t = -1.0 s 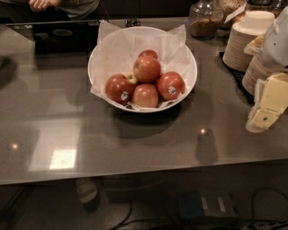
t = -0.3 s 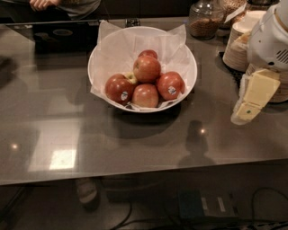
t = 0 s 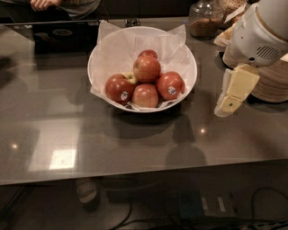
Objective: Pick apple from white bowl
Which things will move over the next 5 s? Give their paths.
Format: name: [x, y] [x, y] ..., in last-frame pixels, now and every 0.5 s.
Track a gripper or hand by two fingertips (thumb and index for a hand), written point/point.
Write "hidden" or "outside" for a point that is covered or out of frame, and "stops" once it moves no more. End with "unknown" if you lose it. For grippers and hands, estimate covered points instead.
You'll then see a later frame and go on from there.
robot gripper: [220, 115]/[215, 42] [207, 110]/[202, 38] [197, 104]/[193, 35] [187, 97]/[186, 34] [177, 91]/[179, 33] [166, 88]/[169, 36] [157, 86]/[159, 37] [152, 87]/[153, 39] [148, 88]/[148, 42] [146, 87]/[146, 45] [144, 86]/[144, 48]
hand on the left: outside [23, 4]/[22, 12] [25, 4]/[23, 12] [26, 4]/[25, 12] [28, 4]/[27, 13] [30, 3]/[28, 12] [33, 2]/[31, 11] [49, 15]/[44, 20] [56, 20]/[51, 22] stops
hand on the right: [32, 3]/[35, 10] [32, 3]/[35, 10] [33, 3]/[36, 10] [34, 3]/[37, 10] [35, 3]/[38, 10] [38, 2]/[41, 10] [43, 2]/[46, 9] [58, 16]/[64, 19] [58, 21]/[65, 23] [68, 20]/[75, 23] [77, 20]/[84, 22]

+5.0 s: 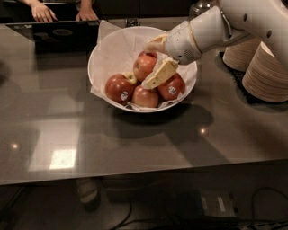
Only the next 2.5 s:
robot gripper: [144, 86]/[144, 48] [142, 84]/[143, 50] [140, 81]/[141, 54] [140, 80]/[140, 55] [140, 80]/[140, 55] [142, 79]/[142, 54]
hand on the left: [57, 19]/[52, 22] [57, 19]/[51, 22] [58, 18]/[50, 22] [60, 19]/[52, 22] [27, 9]/[25, 13] [13, 11]/[10, 12]
hand on the right: [77, 20]/[84, 22] [75, 18]/[82, 21] [70, 15]/[74, 20] [86, 19]/[89, 23] [99, 20]/[103, 23] [98, 11]/[102, 15]

